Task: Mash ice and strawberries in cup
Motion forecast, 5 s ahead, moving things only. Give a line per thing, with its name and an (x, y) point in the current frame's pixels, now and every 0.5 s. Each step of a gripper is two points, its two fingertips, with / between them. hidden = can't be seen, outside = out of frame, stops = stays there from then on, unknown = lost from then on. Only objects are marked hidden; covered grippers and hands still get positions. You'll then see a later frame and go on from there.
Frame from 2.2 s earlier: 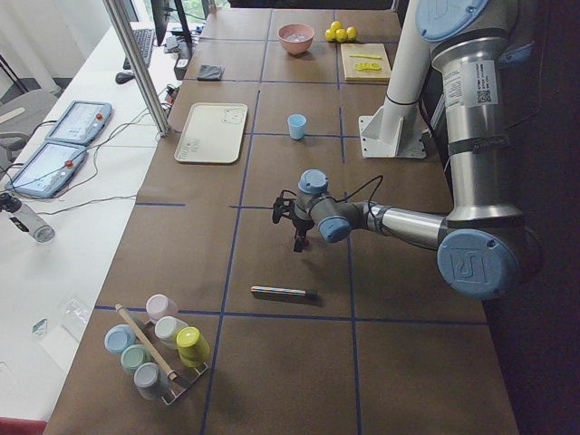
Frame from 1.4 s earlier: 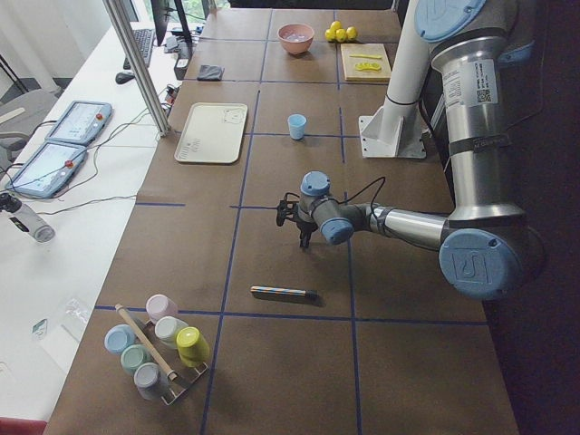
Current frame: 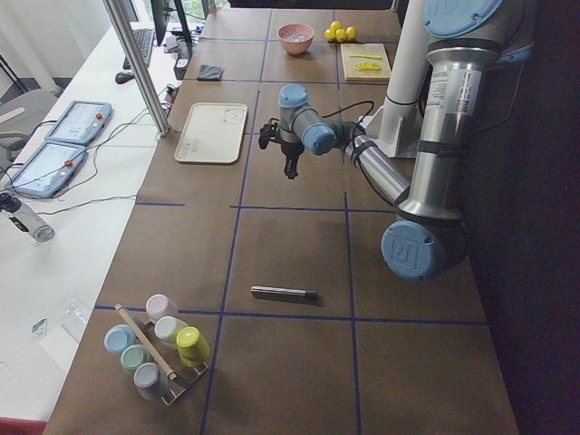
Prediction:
small red strawberry: (292, 175) (293, 147) (295, 120) (297, 113) (298, 109) hidden hidden hidden hidden hidden hidden
robot's left gripper: (291, 177)/(293, 171) (287, 149)/(288, 143) (295, 125)/(295, 119) (296, 114)/(295, 110) (299, 111)/(299, 106) (299, 112)/(298, 106) (298, 116)/(297, 104) (289, 139)/(292, 124) (267, 188)/(276, 170) (272, 242)/(282, 219) (268, 281)/(278, 256)

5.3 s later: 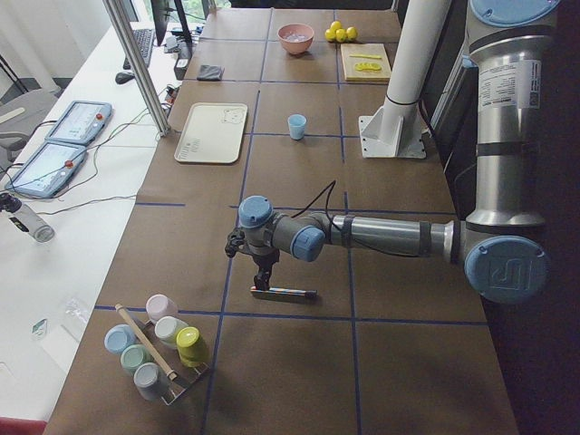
metal muddler with black tip: (284, 293) (284, 293) (284, 293) (284, 293) (284, 293) (279, 281) (274, 268) (265, 243) (252, 197) (239, 150) hidden
robot's left gripper: (265, 291)/(274, 266) (254, 300)/(261, 276) (251, 302)/(258, 278) (255, 302)/(262, 278) (258, 301)/(265, 278) (261, 294)/(264, 285) (257, 282)/(260, 274) (237, 232)/(242, 226) (222, 178)/(228, 173) (225, 128)/(232, 125) (238, 94)/(245, 93)

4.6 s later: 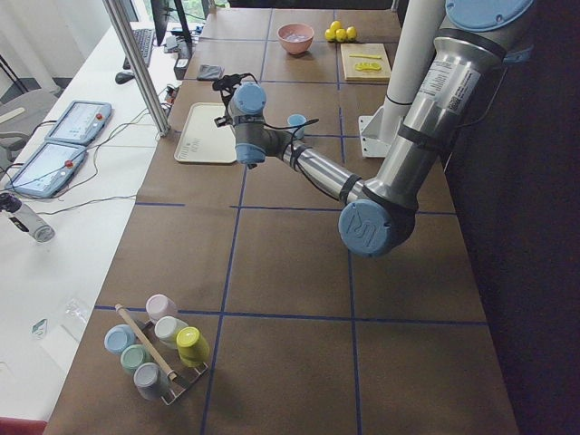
metal muddler with black tip: (237, 143) hidden hidden (277, 92) (284, 95) (290, 99) (295, 104) (295, 104) (293, 101) (288, 101) (283, 106)
robot's left gripper: (227, 123)/(234, 120) (240, 91)/(247, 90) (260, 76)/(267, 75) (273, 69)/(280, 68) (282, 80)/(289, 79) (285, 83)/(292, 81) (290, 90)/(296, 88) (291, 92)/(297, 90) (288, 87)/(295, 85) (279, 81)/(286, 79) (274, 82)/(280, 80)

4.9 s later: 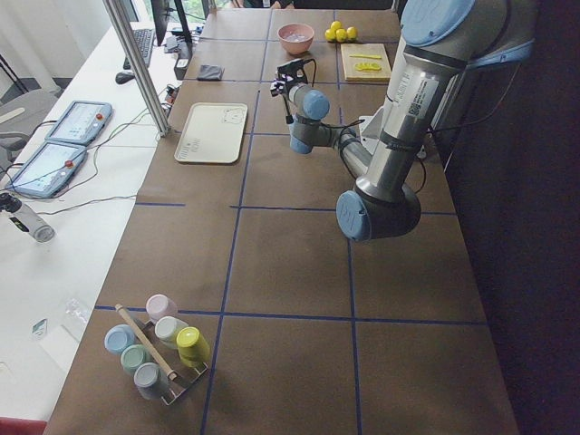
metal muddler with black tip: (285, 101) (278, 116) (272, 131) (276, 166) (289, 219) (290, 244) (289, 264) (288, 283) (287, 289) stops
robot's left gripper: (276, 81)/(282, 79) (266, 93)/(272, 91) (255, 115)/(261, 112) (249, 151)/(254, 148) (256, 214)/(260, 208) (269, 246)/(271, 239) (263, 276)/(264, 268) (263, 291)/(265, 283) (262, 293)/(263, 285) (260, 297)/(264, 276) (257, 291)/(264, 266)

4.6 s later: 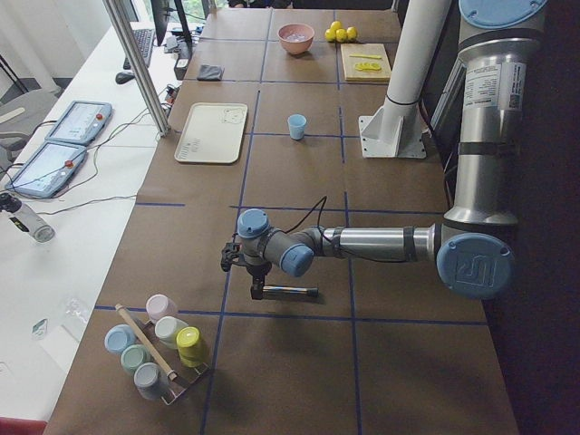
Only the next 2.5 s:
robot's left gripper: (260, 297)/(265, 274) (255, 292)/(263, 267) (241, 302)/(251, 273) (235, 307)/(243, 274) (244, 315)/(252, 282) (251, 323)/(257, 289)

